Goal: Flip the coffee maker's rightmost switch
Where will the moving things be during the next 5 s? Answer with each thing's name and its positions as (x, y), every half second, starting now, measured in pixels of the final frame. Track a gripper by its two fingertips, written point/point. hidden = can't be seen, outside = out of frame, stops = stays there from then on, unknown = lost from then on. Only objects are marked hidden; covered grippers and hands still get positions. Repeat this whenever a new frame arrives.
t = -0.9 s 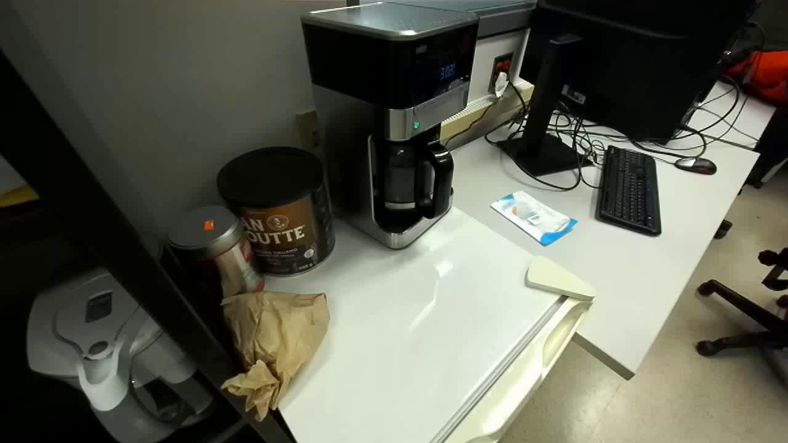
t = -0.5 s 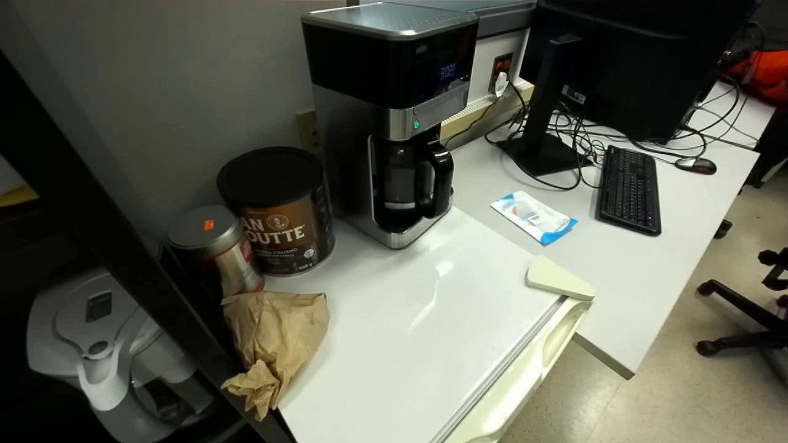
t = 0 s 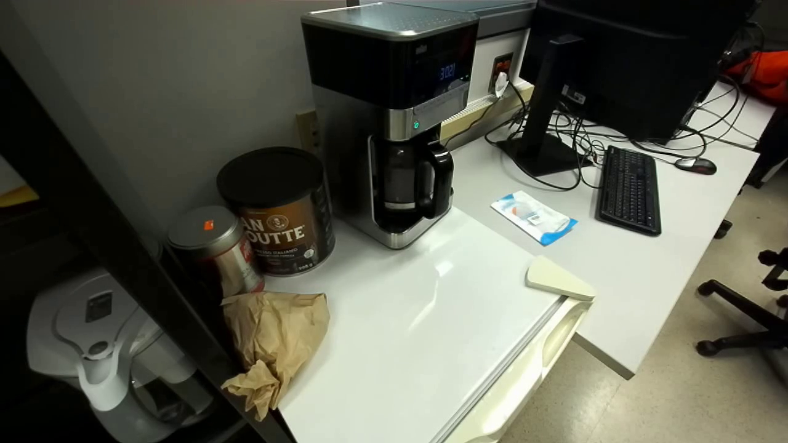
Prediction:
black robot gripper: outside outside outside outside (696, 48)/(701, 53) (626, 54)/(631, 60) (570, 65)/(575, 70) (538, 73)/(543, 78) (510, 80)/(515, 85) (483, 88)/(488, 93) (477, 92)/(481, 96)

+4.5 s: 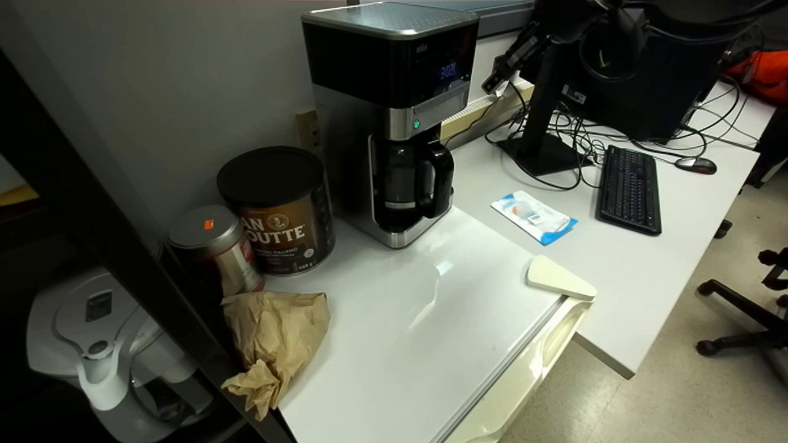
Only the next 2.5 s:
black robot gripper: (484, 87)/(489, 92) (477, 91)/(482, 96) (471, 96)/(474, 99) (490, 110)/(494, 114) (526, 131)/(531, 136) (562, 152)/(568, 157)

